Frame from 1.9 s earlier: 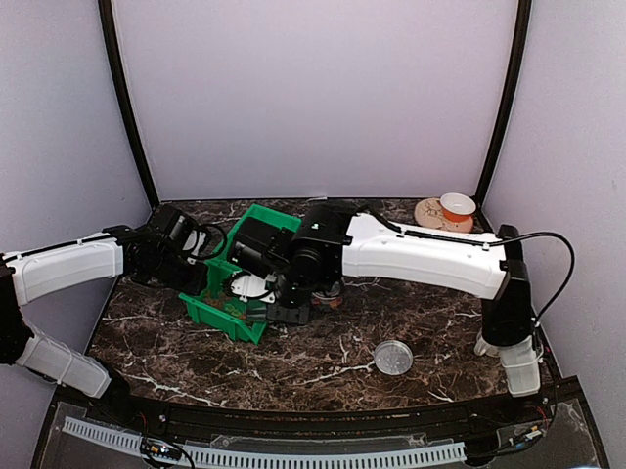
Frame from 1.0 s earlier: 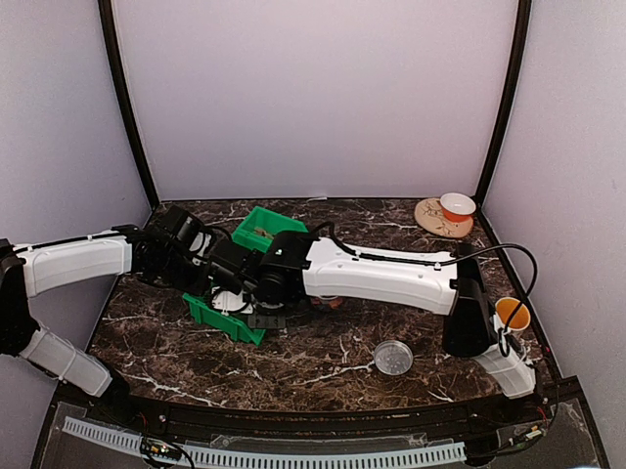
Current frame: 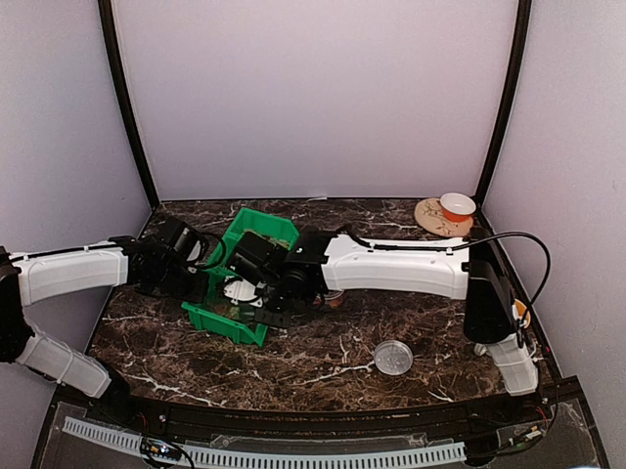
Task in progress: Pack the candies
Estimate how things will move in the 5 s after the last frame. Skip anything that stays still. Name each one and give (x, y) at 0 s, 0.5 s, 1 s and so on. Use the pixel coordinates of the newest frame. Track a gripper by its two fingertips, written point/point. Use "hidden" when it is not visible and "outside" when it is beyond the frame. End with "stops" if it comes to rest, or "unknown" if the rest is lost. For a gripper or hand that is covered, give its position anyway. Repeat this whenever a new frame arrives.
green three-compartment bin: (243, 277) (241, 287) (245, 283) (249, 281) (246, 285) (240, 288) (243, 289) (248, 290) (250, 292) stops
metal scoop: (250, 312) (265, 282) (270, 266) (268, 251) (264, 272) (264, 308) (252, 314) (241, 323) (241, 330) (243, 332) (251, 325)
robot's left gripper: (202, 291)/(205, 292) (202, 308)/(205, 308) (212, 313)/(215, 313) (221, 318)/(223, 316) (215, 316)/(218, 315) (207, 313)/(210, 313) (207, 312)/(211, 312) (211, 315)/(215, 315) (211, 315)/(214, 316) stops
robot's right gripper: (266, 311)/(267, 308) (285, 285)/(286, 282) (293, 287)/(294, 285) (292, 251)/(294, 248) (285, 280)/(287, 278) (286, 311)/(287, 308) (272, 314)/(273, 311) (256, 329)/(257, 326) (258, 336)/(259, 333) (263, 340)/(264, 337) (272, 336)/(273, 333)

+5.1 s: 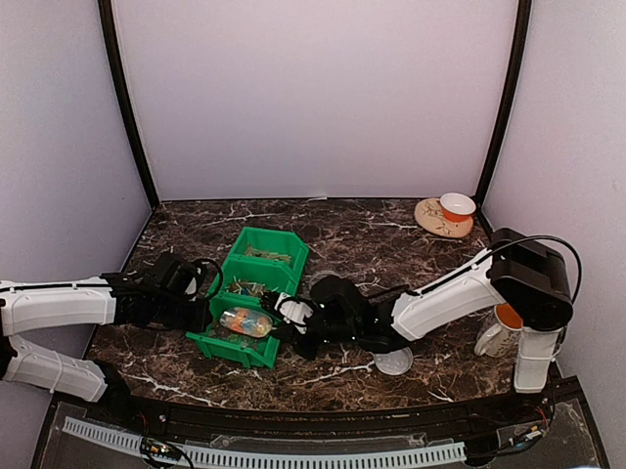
metal scoop: (252, 323) (266, 301) (293, 276) (326, 271) (339, 285) (340, 290) (342, 290) (345, 290) (346, 288) (345, 283) (341, 278)
robot's right gripper: (273, 334)/(274, 331) (285, 314)/(286, 312) (310, 289)/(313, 286) (350, 291)/(352, 288) (362, 296)/(364, 293) (369, 300)/(371, 298) (367, 296)/(368, 293) (366, 294)/(368, 292) (368, 292)/(370, 290) (367, 287)/(369, 284) (360, 282)/(362, 279)

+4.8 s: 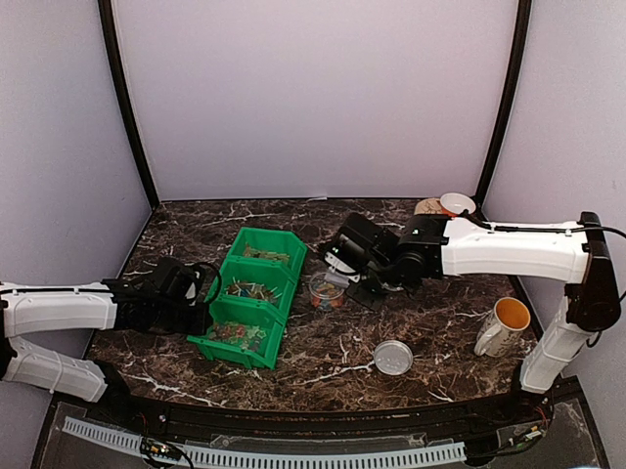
green three-compartment bin: (249, 297) (249, 298) (249, 298) (249, 298) (250, 298) (251, 299) (253, 299) (245, 311) (240, 322) (242, 326) (244, 329)
metal scoop: (341, 279) (340, 276) (342, 278) (344, 277) (344, 276) (341, 276) (337, 276) (307, 288) (283, 308) (270, 319) (257, 326)
robot's left gripper: (207, 320)/(211, 320) (205, 316)/(214, 316) (199, 295)/(212, 295) (206, 276)/(223, 277) (213, 278)/(229, 280) (220, 283)/(229, 284) (225, 284)/(229, 285) (213, 299)/(217, 299) (210, 307)/(214, 307) (216, 308)/(220, 309) (218, 311)/(222, 312)
robot's right gripper: (361, 283)/(363, 280) (359, 280)/(361, 277) (360, 283)/(362, 281) (365, 279)/(367, 276) (365, 282)/(367, 279) (363, 283)/(365, 281) (360, 283)/(361, 280) (324, 287)/(325, 284) (301, 308)/(302, 304) (297, 313)/(297, 310) (278, 324)/(278, 321)

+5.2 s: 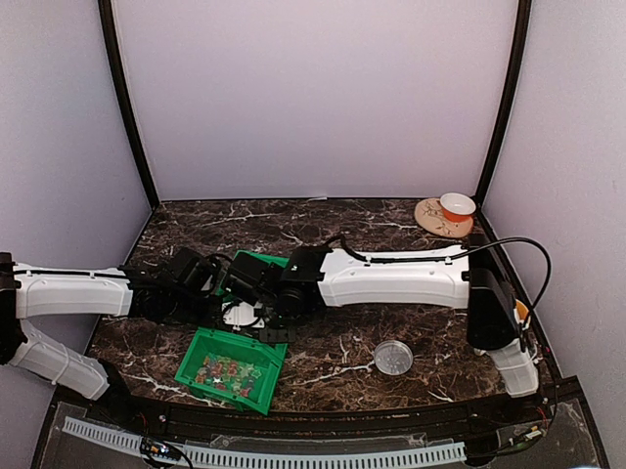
metal scoop: (251, 328) (254, 328) (254, 324) (263, 318) (271, 307) (289, 289) (313, 271) (332, 281) (337, 287) (340, 289) (342, 287)
robot's right gripper: (269, 329)/(268, 326) (272, 332)/(273, 329) (273, 329)/(274, 326) (285, 329)/(286, 327) (291, 317)/(292, 314) (307, 301)/(309, 299) (332, 285)/(334, 283) (357, 296)/(359, 293) (365, 294)/(367, 291) stops

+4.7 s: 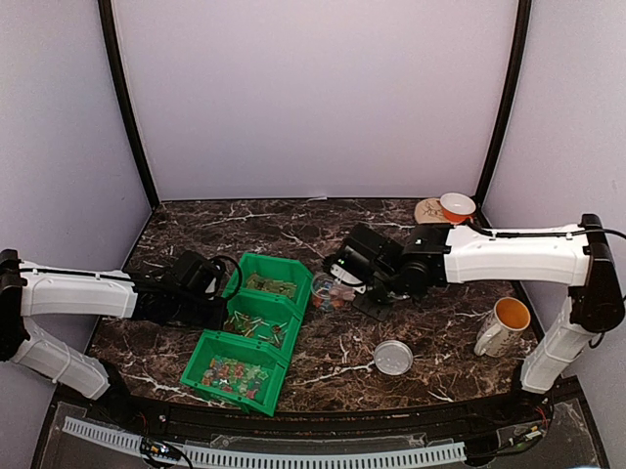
metal scoop: (341, 289) (343, 286) (334, 285) (298, 306) (289, 318) (276, 327) (262, 333) (255, 335) (250, 332) (252, 329) (258, 325)
robot's right gripper: (367, 295)/(368, 292) (371, 289)/(372, 286) (355, 289)/(356, 286) (319, 308)/(320, 304) (310, 319)/(311, 316) (301, 323)/(302, 320) (281, 332)/(281, 329) (269, 338)/(269, 335) (266, 339)/(267, 337) (271, 337)/(272, 335) (278, 335)/(279, 333)

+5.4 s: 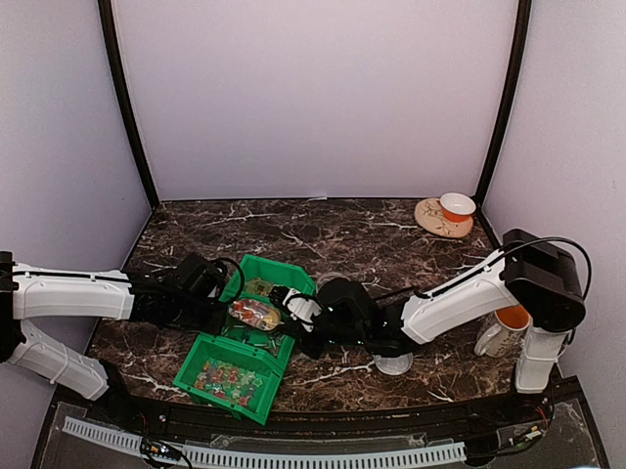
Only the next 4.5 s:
metal scoop: (261, 316) (277, 300) (296, 283) (319, 272) (340, 275) (349, 287) stops
robot's right gripper: (280, 328)/(282, 325) (296, 315)/(298, 313) (313, 298)/(315, 296) (333, 283)/(335, 281) (362, 292)/(364, 289) (375, 300)/(377, 297) (374, 298)/(376, 296) (379, 301)/(381, 298) (382, 300)/(384, 298) (378, 297)/(380, 295)

